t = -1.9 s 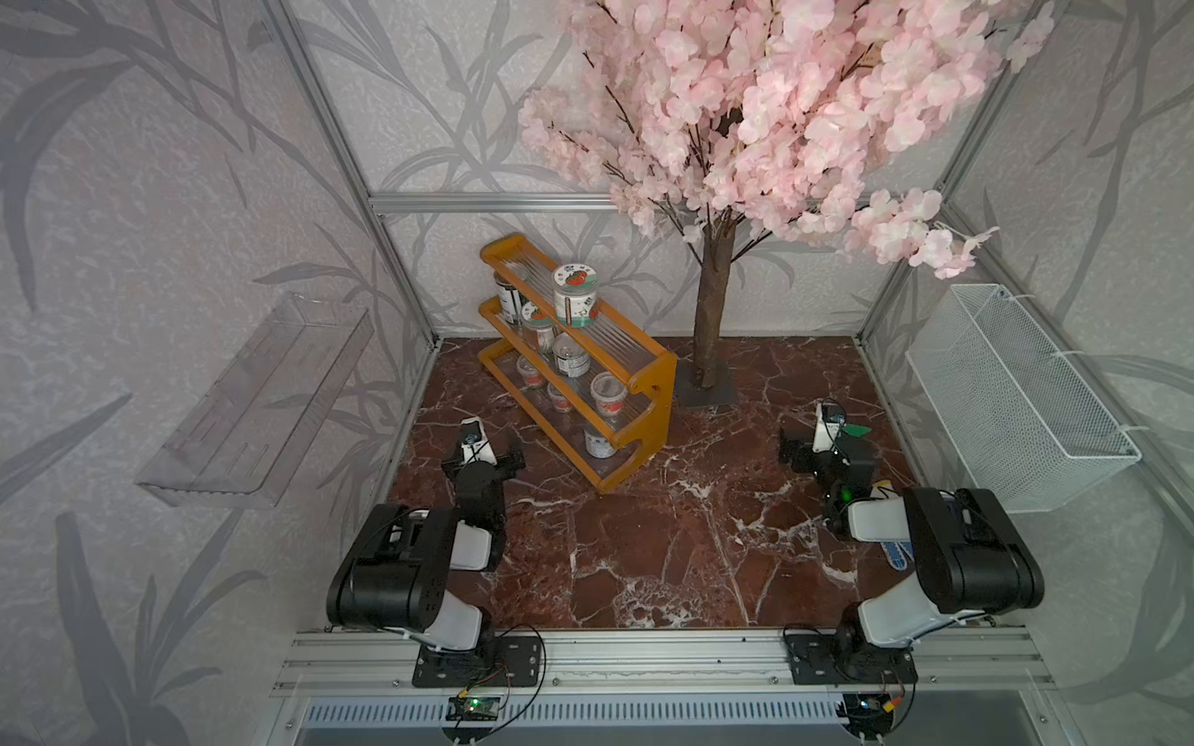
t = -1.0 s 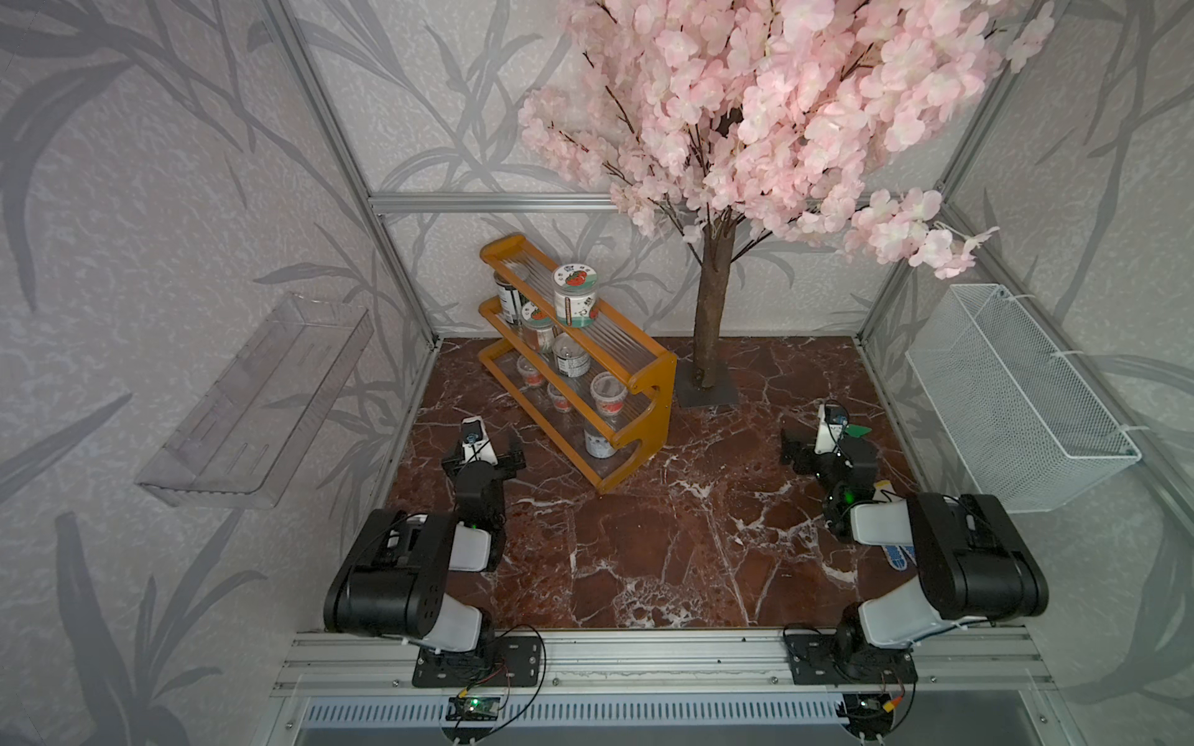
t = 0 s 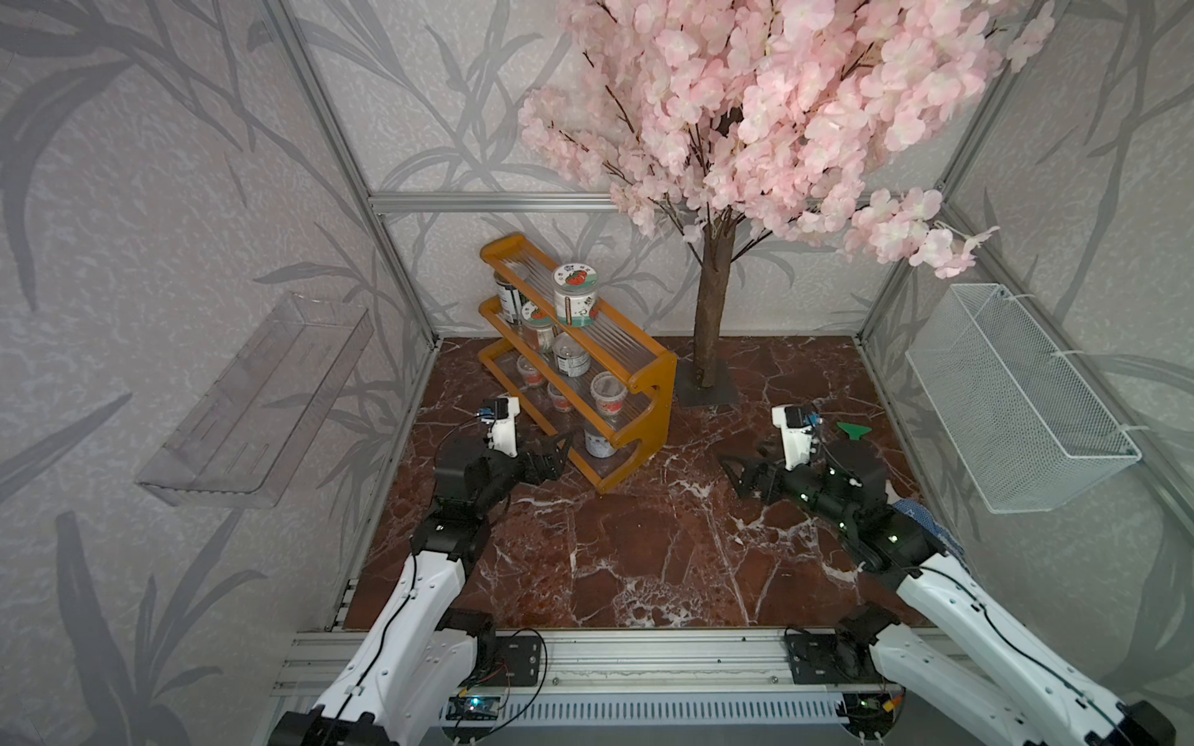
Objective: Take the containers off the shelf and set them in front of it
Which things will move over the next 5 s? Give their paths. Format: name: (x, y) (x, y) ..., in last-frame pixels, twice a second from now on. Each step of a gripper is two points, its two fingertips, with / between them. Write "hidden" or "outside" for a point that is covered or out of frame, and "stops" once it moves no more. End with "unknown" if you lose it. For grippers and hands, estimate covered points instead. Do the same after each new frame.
wooden three-tier shelf: (578, 364) (578, 364) (578, 364) (578, 364) (578, 364) (581, 364) (590, 369) (592, 377) (591, 385) stops
jar with tomato-print lid: (575, 295) (575, 295) (575, 295) (575, 295) (575, 295) (580, 295) (590, 298) (597, 307) (599, 316) stops
tall white-labelled can: (511, 295) (511, 295) (511, 295) (511, 295) (511, 295) (514, 295) (516, 303) (511, 322) (504, 339) (502, 351) (502, 354)
jar with carrot-print lid: (539, 326) (539, 326) (539, 326) (539, 326) (539, 326) (542, 327) (549, 332) (550, 346) (549, 361) (550, 371) (551, 373)
short green-labelled tin can: (571, 354) (571, 354) (571, 354) (571, 354) (571, 354) (576, 355) (585, 358) (591, 368) (594, 377) (598, 384) (599, 386)
clear tub with red label: (608, 392) (608, 392) (608, 392) (608, 392) (608, 392) (614, 391) (631, 390) (646, 396) (656, 400) (664, 403) (667, 404)
small clear plastic cup: (530, 371) (530, 371) (530, 371) (530, 371) (530, 371) (533, 372) (539, 377) (541, 392) (540, 408) (540, 421) (542, 425)
small clear plastic cup: (560, 395) (560, 395) (560, 395) (560, 395) (560, 395) (565, 396) (574, 399) (580, 412) (583, 423) (588, 432) (590, 435)
short pale-labelled tin can: (599, 438) (599, 438) (599, 438) hidden hidden hidden hidden hidden hidden (653, 457) (653, 456)
robot's left gripper: (531, 429)/(571, 434) (559, 453)/(597, 461) (547, 464)/(587, 468) (546, 463)/(586, 466) (545, 463)/(585, 466) (544, 463)/(585, 466) (546, 462)/(587, 465) (544, 455)/(586, 458) (544, 446)/(586, 450) (460, 428)/(511, 422) (424, 396)/(473, 389)
robot's right gripper: (720, 456)/(755, 444) (637, 441)/(684, 433) (618, 433)/(666, 441) (609, 431)/(654, 441) (611, 425)/(649, 437) (622, 427)/(646, 437) (643, 427)/(655, 433) (667, 432)/(676, 436) (677, 435)/(685, 437) (691, 437)/(698, 439) (695, 435)/(702, 437)

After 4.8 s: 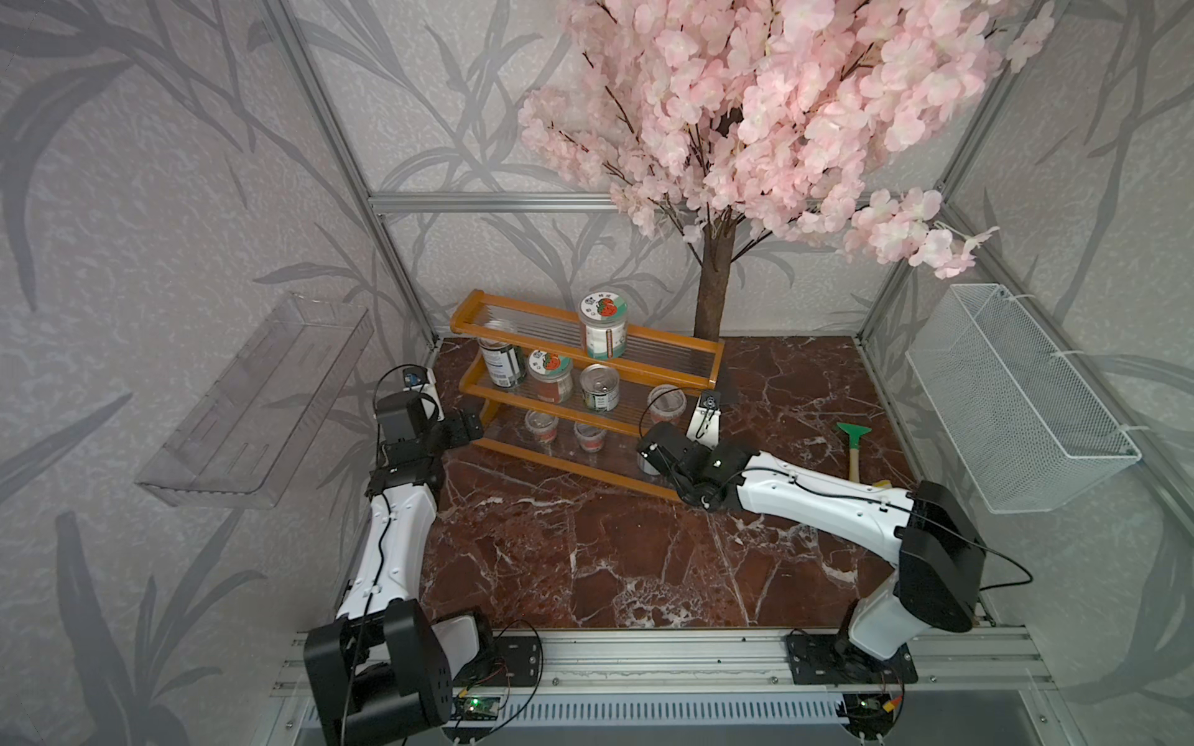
wooden three-tier shelf: (590, 392) (591, 392) (591, 392) (591, 396) (598, 403) (614, 408) (628, 405) stops
jar with tomato-print lid: (603, 325) (604, 323) (604, 323) (604, 326) (615, 332) (636, 337) (651, 335) stops
tall white-labelled can: (502, 354) (502, 354) (502, 356) (501, 361) (507, 374) (522, 387) (537, 385) stops
jar with carrot-print lid: (550, 373) (552, 373) (552, 375) (552, 379) (561, 389) (579, 399) (593, 396) stops
short green-labelled tin can: (599, 386) (600, 386) (602, 387) (603, 390) (612, 395) (631, 400) (645, 396) stops
clear tub with red label: (666, 405) (667, 402) (669, 402) (671, 403) (682, 404) (704, 404) (718, 400) stops
small clear plastic cup: (541, 425) (542, 425) (543, 427) (543, 431) (552, 441) (570, 451) (583, 448) stops
small clear plastic cup: (590, 435) (591, 435) (592, 435) (593, 438) (603, 444) (622, 450) (635, 447) stops
short pale-labelled tin can: (653, 457) (654, 454) (656, 454) (658, 455) (669, 456) (691, 455) (703, 451) stops
robot's left gripper: (426, 415)/(476, 405) (428, 383)/(473, 379) (446, 379)/(475, 379) (459, 386)/(472, 387) (464, 414)/(478, 414) (487, 431)/(501, 430) (502, 427)/(517, 427) (506, 423)/(522, 423) (505, 426)/(532, 427) (491, 442)/(534, 443) (519, 430)/(561, 447)
robot's right gripper: (695, 437)/(702, 438) (696, 434)/(703, 435) (698, 434)/(705, 435) (699, 434)/(706, 435) (713, 430)/(720, 430) (739, 429)/(746, 428) (751, 423)/(758, 422) (753, 420)/(761, 420) (752, 420)/(763, 419) (746, 422)/(775, 415) (708, 419)/(747, 389)

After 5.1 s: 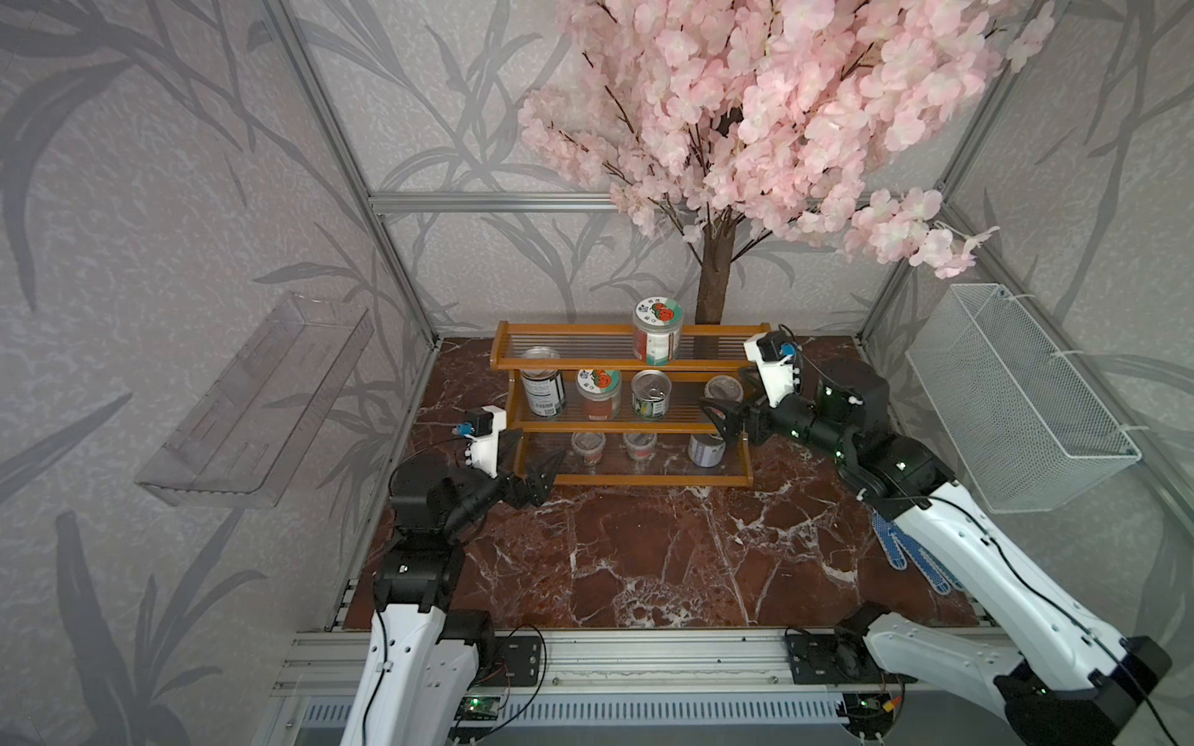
jar with tomato-print lid: (657, 330) (657, 330) (657, 330) (657, 330) (665, 345) (682, 418) (701, 488) (709, 511) (710, 512) (709, 513) (659, 509)
robot's left gripper: (524, 432)/(564, 451) (530, 434)/(567, 452) (530, 434)/(567, 452) (530, 435)/(568, 453) (533, 433)/(570, 451) (545, 435)/(579, 455) (564, 441)/(595, 468) (573, 449)/(604, 476) stops
robot's right gripper: (700, 402)/(738, 372) (656, 352)/(694, 328) (639, 327)/(677, 304) (633, 325)/(666, 304) (636, 333)/(667, 309) (659, 425)/(683, 387) (683, 507)/(709, 474) (690, 515)/(723, 489) (691, 518)/(725, 494) (690, 512)/(725, 490) (640, 513)/(669, 483)

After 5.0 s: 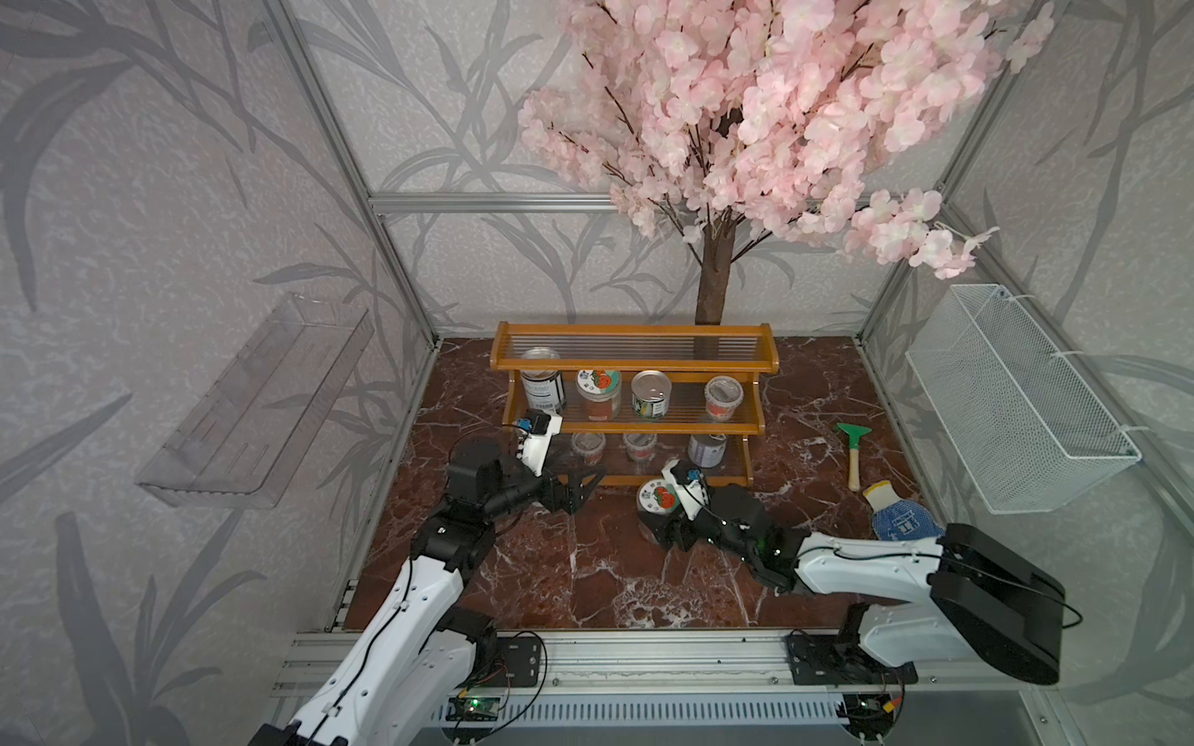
jar with tomato-print lid: (659, 509) (593, 511) (584, 516) stops
robot's right gripper: (640, 513)/(669, 483) (574, 519)/(597, 485) (559, 524)/(581, 483) (556, 534)/(577, 489) (573, 539)/(593, 492) (646, 475)/(681, 439) (708, 429)/(757, 417) (706, 399)/(754, 390) (700, 389)/(745, 380) (704, 389)/(736, 381) (704, 385)/(736, 375)

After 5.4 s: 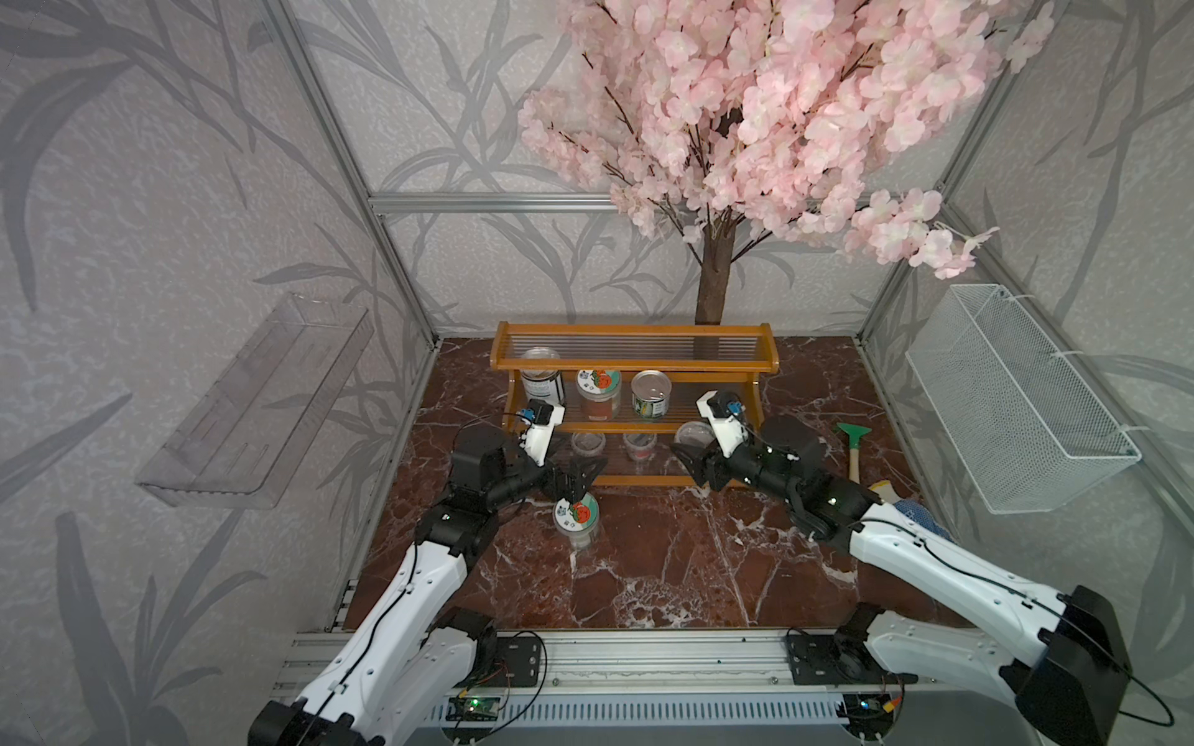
short green-labelled tin can: (651, 392) (651, 392) (651, 392) (651, 392) (651, 392) (651, 392) (651, 392) (651, 392) (650, 392) (658, 408) (678, 458)
clear tub with red label: (694, 442) (650, 504) (637, 515) stops
robot's left gripper: (571, 437)/(606, 460) (566, 441)/(602, 462) (565, 443)/(601, 464) (565, 443)/(602, 465) (567, 444)/(603, 465) (567, 438)/(604, 460) (566, 435)/(602, 459) (566, 435)/(602, 459) (567, 435)/(603, 459) (573, 435)/(607, 462) (584, 453)/(613, 484)
robot's right gripper: (671, 445)/(696, 423) (622, 518)/(639, 490) (614, 527)/(630, 497) (622, 533)/(640, 500) (633, 532)/(657, 489) (645, 441)/(685, 412) (639, 414)/(679, 391) (629, 395)/(669, 374) (632, 393)/(664, 375) (638, 409)/(668, 386) (657, 475)/(682, 443)

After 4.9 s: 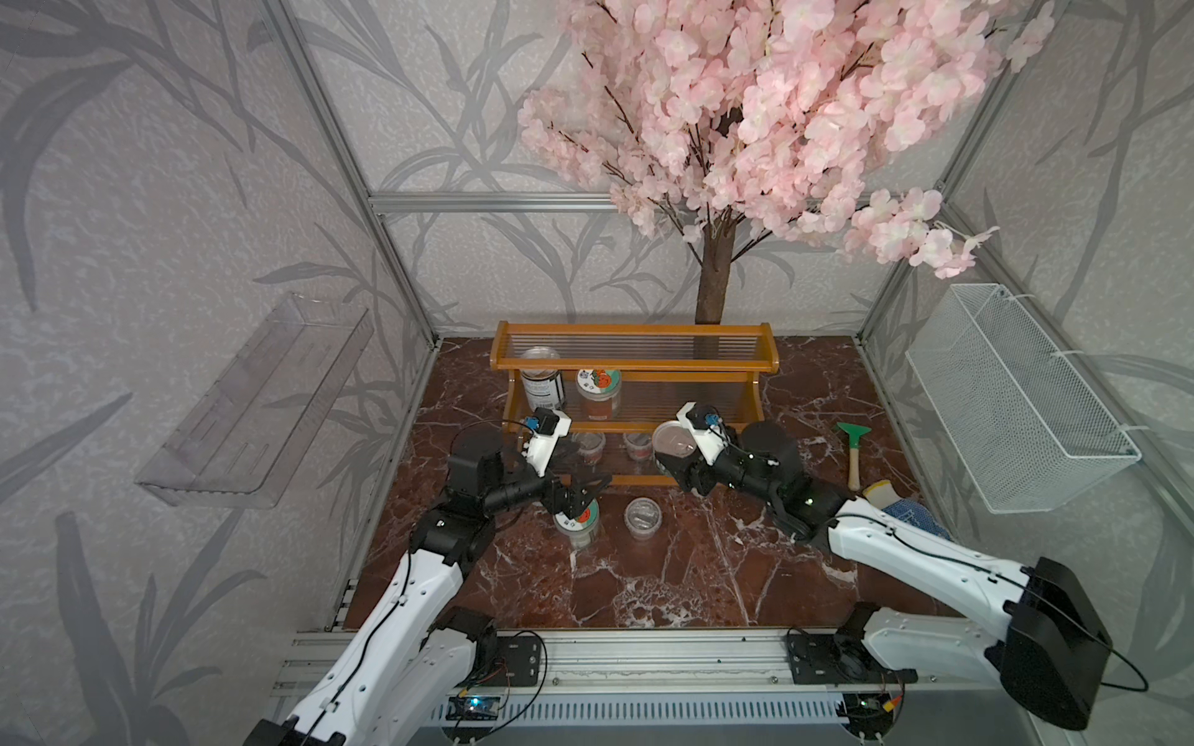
short green-labelled tin can: (674, 446) (694, 502) (692, 517) stops
robot's left gripper: (581, 448)/(611, 477) (602, 469)/(628, 503) (604, 470)/(630, 504) (603, 471)/(630, 504) (601, 471)/(629, 504) (597, 464)/(627, 496) (577, 435)/(619, 457) (583, 406)/(632, 416) (576, 389)/(627, 392) (577, 384)/(626, 387) (579, 379)/(621, 381)
robot's right gripper: (656, 456)/(682, 426) (682, 512)/(709, 485) (674, 524)/(703, 500) (677, 522)/(706, 498) (680, 526)/(714, 498) (688, 498)/(730, 467) (691, 454)/(735, 426) (715, 455)/(760, 430) (721, 454)/(767, 430) stops

